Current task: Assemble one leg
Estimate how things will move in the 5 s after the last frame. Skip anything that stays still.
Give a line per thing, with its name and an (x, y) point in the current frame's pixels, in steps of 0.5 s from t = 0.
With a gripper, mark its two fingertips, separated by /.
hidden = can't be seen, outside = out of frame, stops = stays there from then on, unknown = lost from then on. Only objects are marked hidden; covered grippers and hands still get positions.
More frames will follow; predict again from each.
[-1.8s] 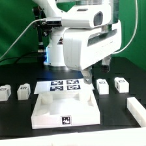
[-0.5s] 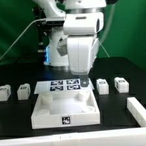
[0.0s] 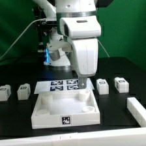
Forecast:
white square tabletop: (66, 108) (66, 108) (64, 108) (65, 108) (66, 108) (66, 108) (65, 108) (71, 108) (79, 107) (82, 108) (91, 110)
gripper: (81, 87)/(76, 78) (66, 94)/(62, 85) (64, 101)/(62, 91) (63, 98)/(63, 87) (69, 98)/(70, 88) (77, 98)/(78, 88) (76, 97)/(77, 90) (77, 94)/(77, 93) (76, 94)/(77, 93) (76, 94)/(77, 93) (86, 95)/(86, 94)

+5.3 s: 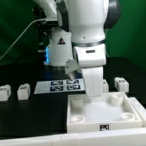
white square tabletop: (102, 112) (100, 117) (99, 116) (102, 116) (103, 117) stops
gripper: (92, 97)/(92, 96) (93, 101)/(93, 100) (93, 100)/(93, 99) (93, 100)/(93, 99) (94, 102)/(93, 101) (93, 102)/(93, 101) (94, 106)/(92, 97) (94, 107)/(92, 96) (94, 107)/(92, 96) (97, 95)/(104, 86) (114, 85)/(132, 81)

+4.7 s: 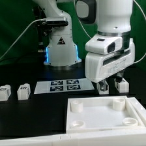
white table leg with tags: (122, 85) (122, 85) (122, 85) (122, 85) (122, 85) (122, 85) (122, 85) (122, 85) (122, 85) (124, 83) (127, 80)
gripper: (105, 90)/(116, 83) (120, 83)/(140, 80) (118, 82)/(138, 79) (117, 77)/(137, 76) (116, 81)/(135, 80) (115, 85)/(134, 84) (113, 86)/(132, 85) (114, 86)/(130, 85) (118, 86)/(126, 85) (118, 86)/(126, 85) (120, 82)/(129, 81)

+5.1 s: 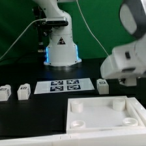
white table leg with tags: (127, 80) (130, 52) (134, 50) (139, 38) (142, 36) (144, 61) (145, 70) (145, 77) (144, 83) (136, 93) (130, 99)
gripper: (124, 79)/(133, 78) (126, 49)/(136, 49) (128, 48)/(139, 47) (134, 34)/(145, 33) (138, 31)/outside (134, 62)/outside (141, 66)/outside (143, 77)/outside (143, 81)/outside (128, 89)/(140, 87) (122, 95)/(135, 93)

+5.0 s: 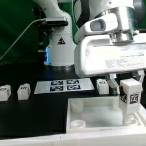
white table leg with tags: (130, 99) (131, 102) (130, 106) (131, 108) stops
gripper: (122, 95)/(135, 93) (123, 97)/(135, 95) (123, 102)/(135, 100) (124, 105)/(136, 103) (119, 106)/(141, 103) (117, 106)/(143, 102) (117, 106)/(142, 102) (121, 97)/(145, 93) (122, 96)/outside (120, 102)/outside (119, 106)/(141, 101)

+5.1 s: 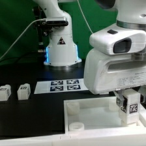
white square tabletop: (100, 118) (100, 118) (101, 118) (102, 118) (103, 118) (104, 118) (104, 118) (104, 118) (104, 118) (106, 118) (106, 118)
white table leg with tags: (130, 109) (130, 109) (130, 109) (131, 110) (134, 110) (134, 110) (134, 110) stops
gripper: (122, 106)/(138, 102) (124, 105)/(137, 103) (124, 105)/(139, 106) (124, 104)/(137, 108) (128, 102)/(136, 109) (129, 100)/(139, 110) (126, 100)/(145, 113) (123, 103)/outside (121, 106)/outside (129, 105)/(144, 106) (128, 104)/(140, 109)

